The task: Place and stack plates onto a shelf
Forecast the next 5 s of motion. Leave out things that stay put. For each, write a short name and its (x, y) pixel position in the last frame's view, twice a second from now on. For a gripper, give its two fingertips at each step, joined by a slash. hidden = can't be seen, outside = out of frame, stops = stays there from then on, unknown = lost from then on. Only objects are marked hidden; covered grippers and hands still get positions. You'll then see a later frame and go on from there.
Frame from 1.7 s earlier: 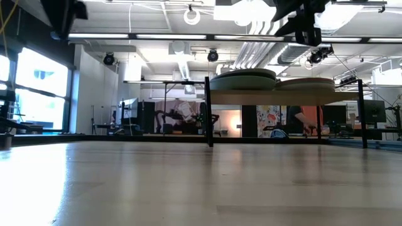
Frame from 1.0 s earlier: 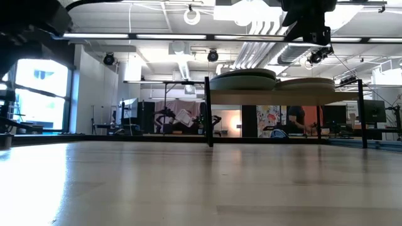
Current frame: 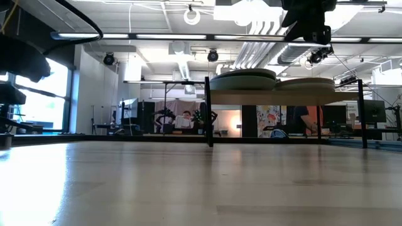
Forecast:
dark round plate: hidden hidden (6, 129) (52, 102) (129, 61) (193, 40) (204, 28) (204, 26) (207, 28) (208, 30) (210, 26)
robot's left gripper: outside outside outside (17, 97)/(17, 97) (126, 62)/(126, 62) (163, 37)/(163, 37) (171, 24)/(171, 24) (172, 21)/(172, 21) (172, 24)/(173, 23) (176, 29)/(177, 28) (186, 20)/(191, 13)
robot's right gripper: (283, 29)/(286, 40) (282, 30)/(285, 41) (282, 30)/(285, 41) (282, 30)/(285, 41) (274, 30)/(278, 44) (250, 10)/(253, 19) (241, 9)/(245, 17) (236, 22)/(240, 28) (239, 27)/(239, 27) (239, 29)/(239, 29) (242, 31)/(242, 31)

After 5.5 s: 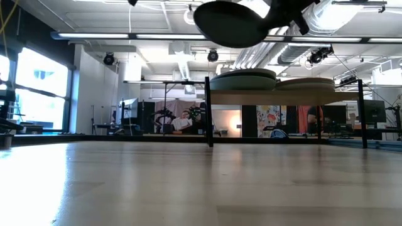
dark round plate: (231, 24) (242, 33) (239, 44) (241, 55) (246, 60) (240, 69) (241, 72) stops
robot's left gripper: outside outside (147, 2)/(151, 4) (140, 12)/(144, 15) (139, 18)/(142, 20) stops
robot's right gripper: (258, 29)/(258, 29) (267, 40)/(267, 40) (264, 54)/(264, 54) (268, 66)/(268, 66) (275, 63)/(275, 63) (268, 71)/(268, 71) (269, 73)/(269, 73) (269, 74)/(269, 74) (268, 72)/(268, 73) (265, 71)/(272, 75) (265, 70)/(272, 74)

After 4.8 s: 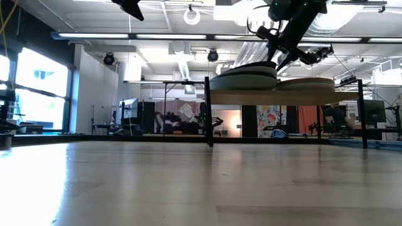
robot's left gripper: (140, 17)/(143, 20) (140, 17)/(143, 20) (140, 17)/(143, 20) (141, 17)/(144, 20) (142, 18)/(144, 21) (142, 18)/(145, 20) (139, 22)/(142, 24) (135, 38)/(138, 38) (134, 51)/(137, 47) (126, 54)/(128, 49) (117, 76)/(118, 72)
robot's right gripper: (265, 70)/(272, 74) (270, 63)/(277, 67) (267, 59)/(274, 63) (266, 63)/(273, 67) (261, 58)/(269, 62) (257, 70)/(265, 74) (251, 73)/(259, 77) (246, 57)/(252, 61) (271, 38)/(274, 43) (284, 46)/(285, 52) (289, 62)/(288, 68)

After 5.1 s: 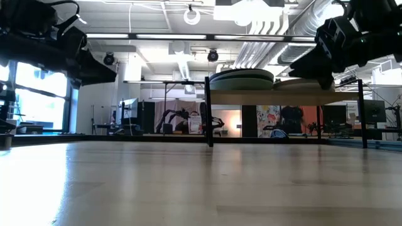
robot's left gripper: (116, 79)/(117, 75) (116, 83)/(116, 80) (115, 84)/(116, 80) (112, 94)/(114, 90) (112, 95)/(113, 91) (113, 82)/(113, 77) (110, 63)/(109, 57) stops
robot's right gripper: (290, 66)/(289, 72) (293, 77)/(292, 83) (297, 91)/(295, 96) (299, 103)/(299, 107) (300, 105)/(300, 109) (303, 91)/(302, 95) (306, 64)/(304, 69) stops

